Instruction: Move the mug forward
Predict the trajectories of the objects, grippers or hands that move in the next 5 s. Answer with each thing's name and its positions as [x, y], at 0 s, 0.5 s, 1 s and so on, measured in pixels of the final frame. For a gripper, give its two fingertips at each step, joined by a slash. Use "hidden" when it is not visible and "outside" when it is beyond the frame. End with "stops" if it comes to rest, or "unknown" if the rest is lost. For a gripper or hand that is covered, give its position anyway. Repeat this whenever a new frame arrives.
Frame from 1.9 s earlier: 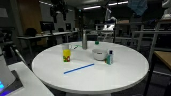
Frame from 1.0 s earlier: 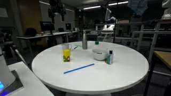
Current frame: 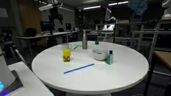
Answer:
white mug: [66, 47] [66, 47] [66, 47] [66, 47] [66, 47] [66, 47] [65, 48] [64, 48] [64, 47] [68, 43] [67, 41]
gripper: [62, 25]/[55, 26] [63, 32]/[56, 33] [62, 37]/[56, 37] [62, 39]/[56, 38] [62, 43]/[56, 42] [62, 45]/[56, 44] [61, 46]/[56, 45] [60, 46]/[59, 46] [60, 45]/[60, 45] [66, 42]/[65, 42] [66, 39]/[66, 39]

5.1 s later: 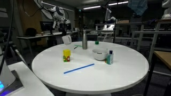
white mug: [67, 40] [65, 39] [63, 37] [62, 36] [62, 36] [62, 37] [63, 39] [63, 40] [64, 41] [65, 43] [63, 45]
gripper: [66, 39]/[66, 39] [65, 38]/[65, 38] [64, 35]/[64, 36] [63, 35]/[64, 35] [63, 35]/[64, 35] [64, 36]/[64, 36] [65, 37]/[65, 37] [66, 38]/[67, 38] [68, 39]/[68, 39] [68, 41]/[69, 41] [66, 43]/[67, 43]

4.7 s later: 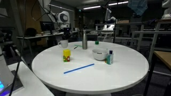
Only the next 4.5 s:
white mug: [64, 44] [62, 45] [61, 46] [61, 48] stops
gripper: [67, 42]/[68, 42] [65, 43]/[66, 43] [65, 44]/[66, 44] [65, 45]/[65, 45] [65, 45]/[65, 45] [65, 45]/[65, 45] [64, 45]/[67, 45] [62, 44]/[67, 44] [61, 40]/[67, 39] [60, 34]/[66, 33]

